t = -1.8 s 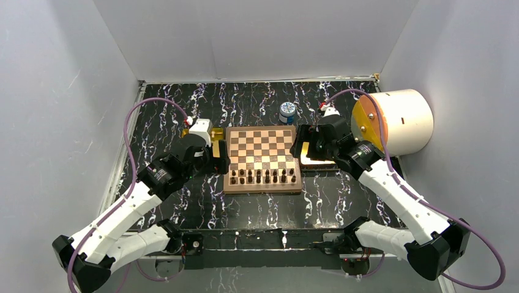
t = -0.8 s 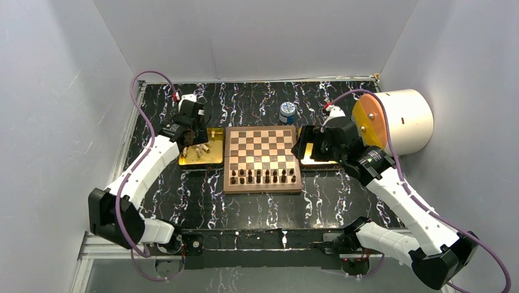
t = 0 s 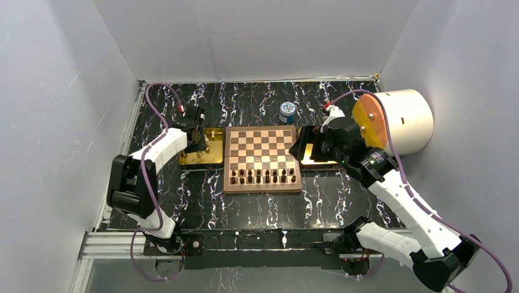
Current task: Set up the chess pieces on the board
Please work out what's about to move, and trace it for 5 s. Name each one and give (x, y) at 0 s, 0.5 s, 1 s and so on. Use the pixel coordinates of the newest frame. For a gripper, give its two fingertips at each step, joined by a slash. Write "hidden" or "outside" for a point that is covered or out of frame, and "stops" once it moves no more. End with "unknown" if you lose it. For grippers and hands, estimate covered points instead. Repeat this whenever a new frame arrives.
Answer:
light wooden chess piece: (195, 151) (195, 151) (205, 140) (215, 129) (239, 126) (255, 128) (260, 129) (264, 131) stops
robot's left gripper: (193, 151)/(199, 149) (195, 152)/(199, 152) (192, 147)/(196, 147) (203, 126)/(206, 125) (238, 126)/(242, 126) (254, 127)/(257, 128) (256, 127)/(259, 128) (263, 129)/(266, 130) stops

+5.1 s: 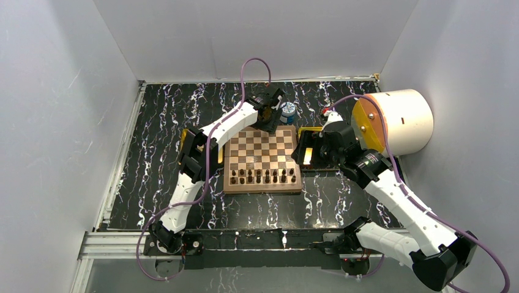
light wooden chess piece: hidden hidden (197, 146) (197, 146) (197, 146) (197, 146) (196, 141) (203, 134) (228, 129) (241, 129) (248, 132)
robot's left gripper: (258, 129)/(270, 133) (249, 118)/(256, 120) (195, 135)/(201, 134) (194, 144)/(200, 143) (196, 147)/(201, 147) (197, 148)/(199, 148) (197, 142)/(199, 142) (203, 134)/(206, 134) (231, 124)/(234, 124) (241, 130)/(244, 130) (247, 133)/(250, 133)

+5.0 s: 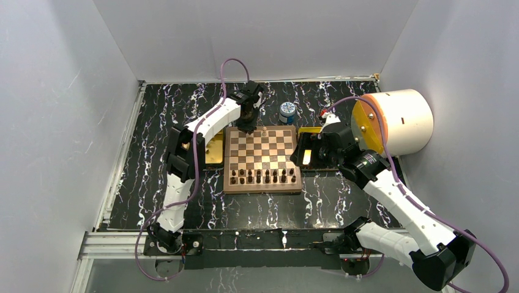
light wooden chess piece: hidden hidden hidden hidden hidden (193, 143) (193, 143) (193, 143) (193, 143) (194, 141) (203, 132)
robot's left gripper: (248, 133)/(250, 133) (248, 132)/(250, 133) (246, 132)/(251, 133) (246, 132)/(253, 133) (239, 123)/(246, 124) (199, 129)/(205, 128) (192, 139)/(197, 138) (192, 145)/(196, 144) (193, 145)/(196, 145) (192, 144)/(194, 144) (197, 138)/(199, 138)

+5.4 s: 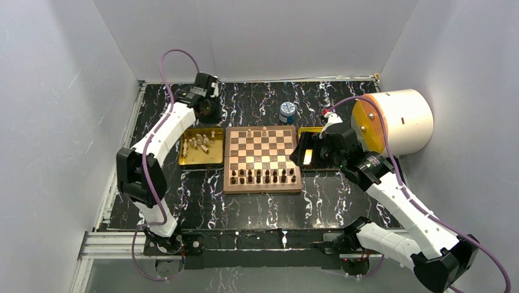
light wooden chess piece: (210, 124) (230, 130) (237, 132) (241, 133) stops
robot's left gripper: (216, 122)/(218, 122) (235, 130)/(237, 130) (238, 132)/(240, 132) (240, 134)/(242, 134) (240, 133)/(242, 133) (239, 133)/(243, 133) (238, 127)/(243, 127) (219, 122)/(224, 122) (196, 129)/(202, 128) (197, 132)/(203, 131) (197, 136)/(202, 135)

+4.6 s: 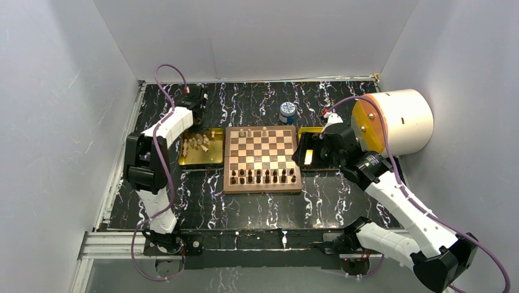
light wooden chess piece: (199, 136) (199, 136) (199, 135) (199, 131) (209, 128) (249, 131) (268, 127) (272, 131) stops
robot's left gripper: (196, 133)/(202, 132) (198, 136)/(202, 136) (199, 137)/(202, 136) (198, 132)/(200, 131) (214, 129)/(217, 128) (251, 128)/(254, 129) (269, 122)/(271, 123) (271, 128)/(273, 129) stops

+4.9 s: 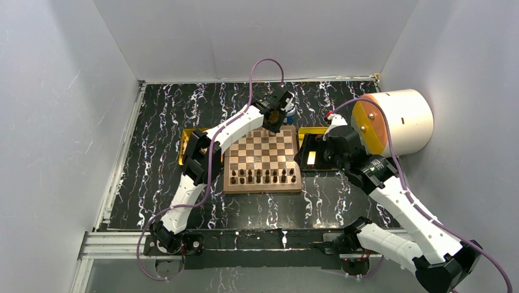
robot's left gripper: (272, 130)/(274, 131) (272, 131)/(275, 132) (270, 132)/(274, 134) (268, 131)/(274, 134) (272, 131)/(275, 133) (270, 130)/(276, 133) (270, 114)/(278, 117) (231, 122)/(237, 122) (197, 133)/(204, 132) (204, 141)/(209, 141) (205, 142)/(210, 141)

